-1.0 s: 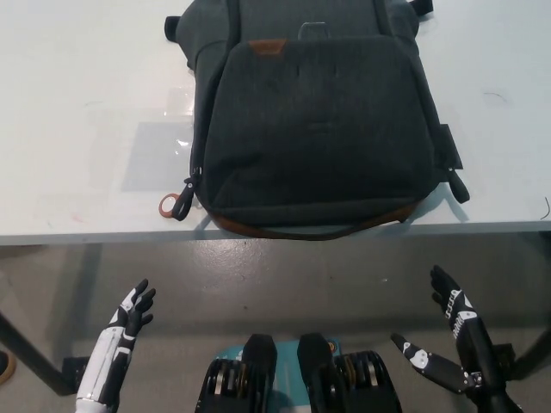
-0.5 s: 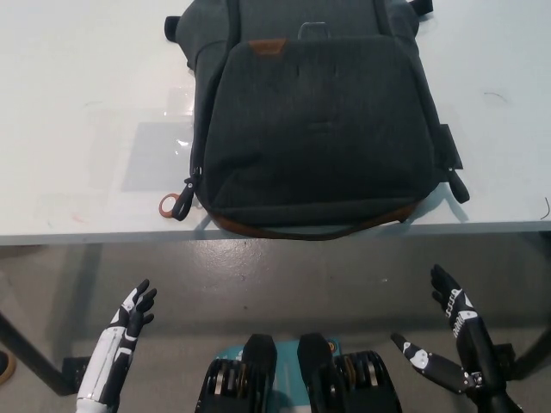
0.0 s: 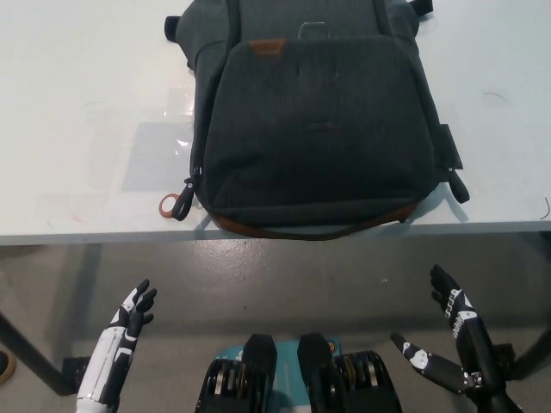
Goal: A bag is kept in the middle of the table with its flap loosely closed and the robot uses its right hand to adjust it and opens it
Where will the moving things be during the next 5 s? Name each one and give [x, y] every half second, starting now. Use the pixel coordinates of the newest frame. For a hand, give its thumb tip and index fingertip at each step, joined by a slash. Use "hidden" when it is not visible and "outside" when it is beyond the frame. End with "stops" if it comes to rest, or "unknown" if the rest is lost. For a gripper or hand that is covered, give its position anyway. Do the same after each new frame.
dark gray backpack with flap: [313, 117] [313, 117] [313, 117] [313, 117] [313, 117] [313, 117] [311, 117] [313, 118] [313, 120] [312, 174] [314, 172]
left robot hand: [138, 311]/[147, 281] [139, 311]/[148, 281] [141, 313]/[150, 281] [142, 315]/[151, 283] [143, 315]/[152, 284] [146, 316]/[156, 284] [150, 314]/[159, 281] [152, 309]/[162, 275] [154, 302]/[163, 268] [161, 291]/[162, 256] [162, 279]/[162, 245]
right robot hand: [393, 336]/[435, 266] [454, 252]/[504, 184] [487, 155]/[544, 85] [430, 76]/[479, 13] [372, 61]/[397, 0] [350, 89]/[362, 6] [354, 83]/[350, 29] [390, 59]/[362, 40] [420, 182]/[396, 163] [372, 354]/[379, 267] [368, 360]/[373, 275]

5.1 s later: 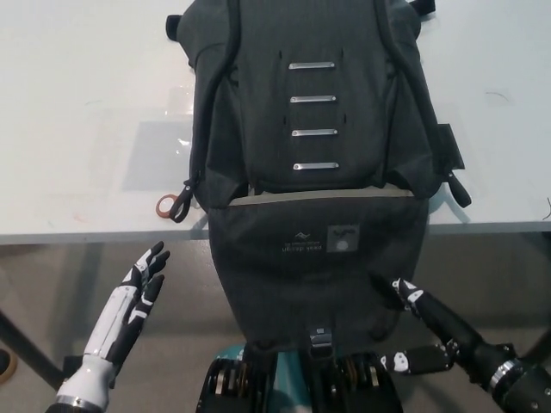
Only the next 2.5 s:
left robot hand: [162, 276]/[162, 243] [164, 268]/[165, 236] [163, 291]/[167, 258] [162, 326]/[168, 292] [164, 353]/[166, 319] [164, 386]/[165, 350]
right robot hand: [367, 361]/[372, 276] [422, 336]/[453, 264] [405, 375]/[451, 305] [393, 403]/[444, 329] [400, 411]/[447, 337] [401, 411]/[446, 358]

